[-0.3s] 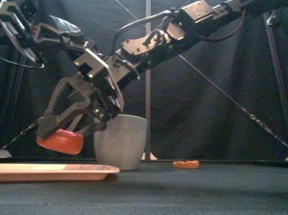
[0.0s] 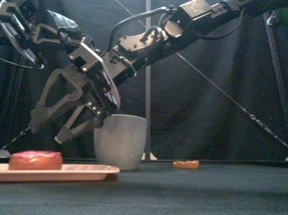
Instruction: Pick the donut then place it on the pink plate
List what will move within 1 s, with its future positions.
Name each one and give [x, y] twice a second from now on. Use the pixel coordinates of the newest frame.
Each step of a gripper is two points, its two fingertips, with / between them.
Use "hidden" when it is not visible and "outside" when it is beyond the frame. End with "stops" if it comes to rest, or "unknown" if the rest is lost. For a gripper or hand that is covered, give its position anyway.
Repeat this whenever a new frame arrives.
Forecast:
pink frosted donut: [36, 161] [30, 162] [30, 162]
left gripper: [75, 42]/[73, 44] [75, 46]/[73, 48] [73, 51]/[72, 54]
right gripper: [32, 132]/[57, 141] [46, 115]/[67, 130] [121, 74]/[127, 95]

